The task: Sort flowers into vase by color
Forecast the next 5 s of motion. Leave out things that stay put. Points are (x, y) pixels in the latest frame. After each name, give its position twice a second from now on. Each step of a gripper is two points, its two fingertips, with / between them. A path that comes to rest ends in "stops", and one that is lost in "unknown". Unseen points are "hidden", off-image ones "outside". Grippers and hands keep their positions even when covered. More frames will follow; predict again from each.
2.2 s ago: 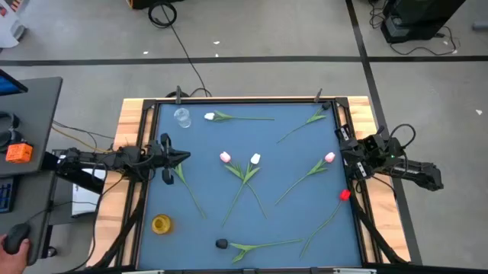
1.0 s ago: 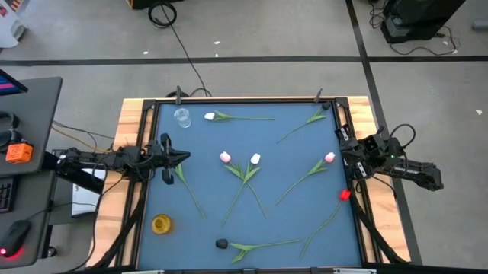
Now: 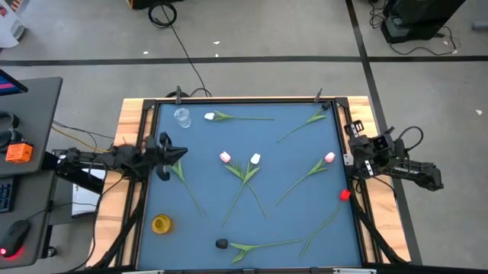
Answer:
robot's left gripper: (187, 150)/(187, 151) (185, 146)/(185, 147) (189, 144)/(189, 145) (195, 145)/(196, 148) (199, 141)/(202, 146) (204, 141)/(208, 146) (203, 140)/(208, 144) (206, 145)/(211, 150) (209, 148)/(213, 152) (209, 145)/(214, 150) (209, 140)/(213, 145)
robot's right gripper: (354, 146)/(353, 144) (340, 122)/(339, 121) (309, 129)/(309, 129) (298, 132)/(298, 132) (287, 129)/(289, 130) (290, 172)/(296, 174) (298, 194)/(306, 195) (295, 192)/(303, 193) (305, 174)/(312, 178) (302, 172)/(309, 176) (305, 165)/(311, 170)

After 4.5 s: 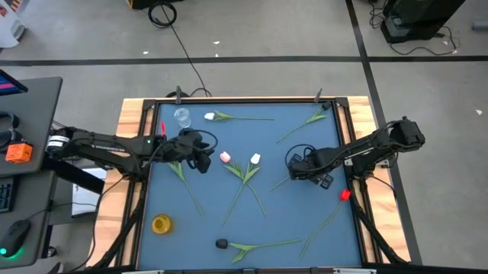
pink tulip: (304, 170) (306, 169) (308, 167) (310, 166) (281, 155) (245, 151) (243, 145) (243, 145) (243, 144) (242, 145) (224, 144)
robot's left gripper: (209, 145)/(214, 150) (209, 140)/(213, 145) (206, 136)/(211, 142) (206, 135)/(211, 140) (214, 138)/(218, 145) (239, 147)/(241, 155) (245, 153)/(244, 161) (245, 157)/(243, 161) (245, 154)/(244, 159) (245, 155)/(245, 155) (227, 154)/(227, 154)
robot's right gripper: (302, 172)/(309, 176) (305, 165)/(311, 170) (310, 163)/(314, 165) (309, 164)/(310, 164) (276, 155)/(277, 155) (245, 155)/(245, 154) (242, 150)/(242, 149) (242, 151)/(242, 150) (242, 151)/(242, 150) (242, 151)/(242, 150) (244, 142)/(245, 137)

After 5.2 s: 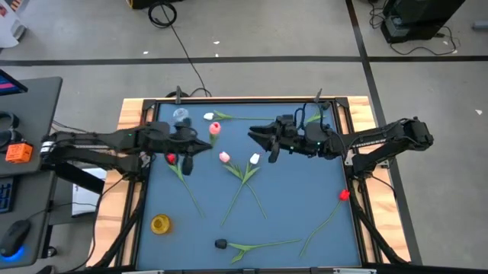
pink tulip: (213, 142) (185, 134) (187, 127) (181, 106) (176, 88) (178, 78) (170, 78) (173, 84) (176, 88) (170, 85) (169, 83)
robot's left gripper: (212, 146)/(212, 147) (188, 142)/(188, 142) (190, 133)/(190, 133) (187, 112)/(187, 112) (184, 96)/(184, 96) (181, 84)/(181, 84) (172, 87)/(172, 87) (178, 93)/(178, 93) (182, 96)/(182, 96) (175, 89)/(175, 89) (173, 90)/(173, 90)

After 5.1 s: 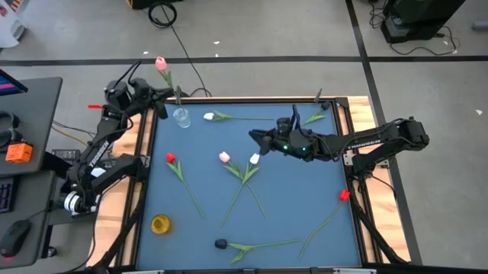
robot's left gripper: (173, 89)/(173, 89) (169, 83)/(169, 83) (169, 89)/(169, 89) (167, 91)/(174, 94) (164, 110)/(172, 114) (159, 130)/(167, 133) (173, 132)/(179, 134) (194, 135)/(199, 140) (199, 143)/(204, 149) (195, 150)/(200, 155) (195, 148)/(200, 154)
robot's right gripper: (249, 132)/(252, 131) (249, 134)/(252, 133) (250, 137)/(253, 136) (262, 159)/(267, 158) (298, 177)/(304, 175) (319, 196)/(324, 191) (295, 203)/(302, 200) (266, 190)/(270, 186) (228, 175)/(231, 169) (226, 166)/(230, 161) (234, 163)/(237, 160)

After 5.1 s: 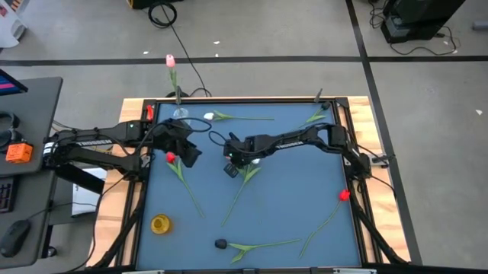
pink tulip: (244, 177) (245, 172) (254, 157) (259, 158) (258, 158) (252, 160) (232, 139) (203, 104) (180, 88) (171, 86) (167, 88)
white tulip: (243, 185) (246, 180) (268, 176) (292, 214) (302, 223) stops
robot's left gripper: (196, 147)/(201, 153) (202, 147)/(206, 152) (213, 146)/(218, 153) (246, 152)/(249, 161) (253, 156)/(255, 166) (253, 156)/(255, 167) (247, 151)/(247, 152) (209, 109)/(209, 109) (181, 89)/(181, 89) (177, 93)/(177, 94) (166, 81)/(167, 81)
robot's right gripper: (234, 162)/(236, 161) (229, 157)/(229, 157) (243, 143)/(243, 143) (253, 147)/(253, 147) (251, 144)/(251, 144) (244, 150)/(244, 150) (244, 144)/(244, 141) (247, 122)/(251, 116) (250, 118)/(256, 113) (252, 115)/(257, 111) (252, 113)/(257, 109)

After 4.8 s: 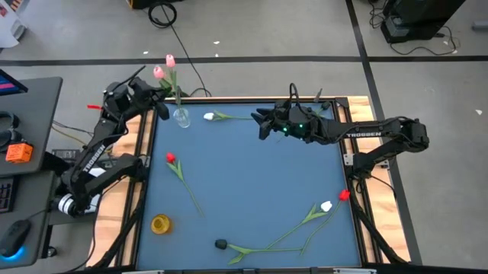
pink tulip: (168, 88) (166, 87) (167, 87) (168, 93) (162, 93) stops
robot's left gripper: (171, 88)/(171, 88) (166, 82)/(166, 82) (168, 85)/(169, 86) (168, 92)/(174, 95) (169, 105)/(175, 106) (166, 124)/(172, 125) (167, 126)/(173, 127) (178, 126)/(182, 128) (200, 128)/(204, 131) (220, 146)/(223, 150) (226, 166)/(229, 169)
robot's right gripper: (252, 114)/(257, 110) (252, 110)/(257, 107) (253, 114)/(258, 111) (260, 125)/(266, 124) (268, 147)/(273, 146) (293, 167)/(299, 164) (296, 166)/(302, 163) (299, 161)/(305, 158) (284, 155)/(290, 154) (308, 191)/(313, 188) (332, 218)/(332, 212)

